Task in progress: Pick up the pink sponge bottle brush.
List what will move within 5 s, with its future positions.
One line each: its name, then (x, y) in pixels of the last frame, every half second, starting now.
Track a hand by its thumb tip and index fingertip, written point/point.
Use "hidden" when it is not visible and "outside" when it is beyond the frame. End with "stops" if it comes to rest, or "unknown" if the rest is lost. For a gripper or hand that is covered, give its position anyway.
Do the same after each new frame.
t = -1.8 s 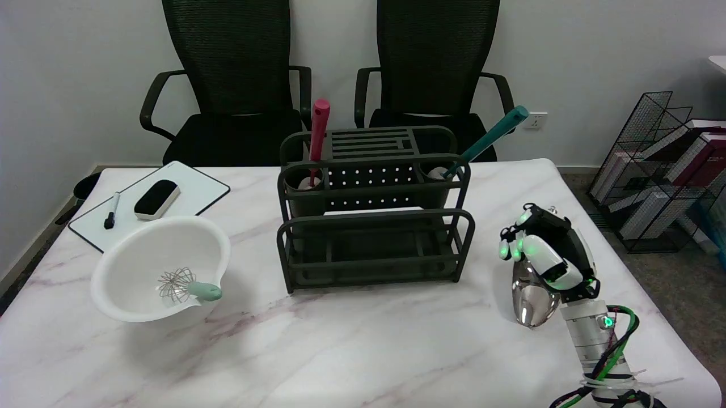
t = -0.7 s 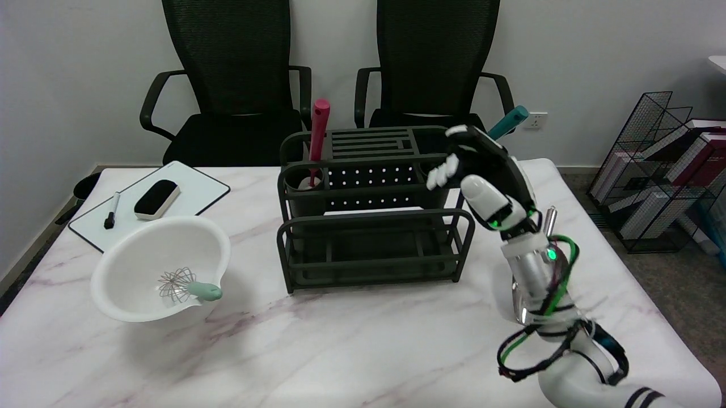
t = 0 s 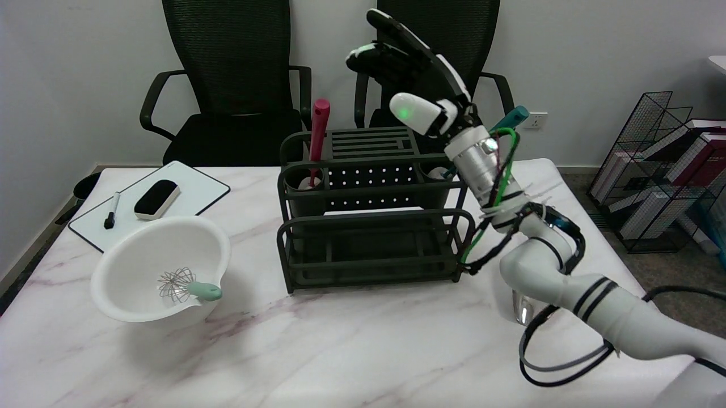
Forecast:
black and white robot hand: (392, 103)/(370, 12) (361, 103)/(343, 17) (336, 111)/(326, 32) (318, 118)/(308, 42) (301, 125)/(291, 52) (286, 130)/(276, 61) (289, 120)/(277, 60) (296, 110)/(277, 66) (295, 111)/(276, 77) (287, 114)/(275, 86) (283, 111)/(278, 96)

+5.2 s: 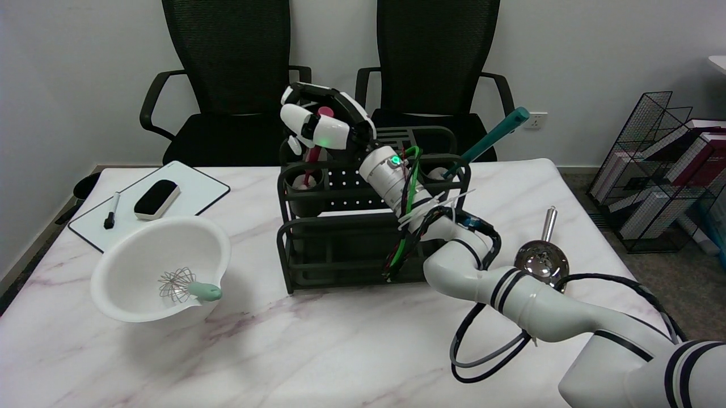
pink sponge bottle brush: (312, 158) (311, 153) (309, 150) (307, 148) (306, 144) (304, 143) (301, 139) (300, 129) (302, 118) (313, 107) (324, 95)
black and white robot hand: (284, 110)/(282, 100) (279, 102)/(281, 91) (280, 101)/(292, 96) (275, 91)/(290, 94) (270, 82)/(286, 86) (263, 79)/(281, 84) (253, 77)/(274, 78) (247, 65)/(269, 65) (247, 48)/(271, 48) (266, 30)/(291, 30) (286, 11)/(311, 11)

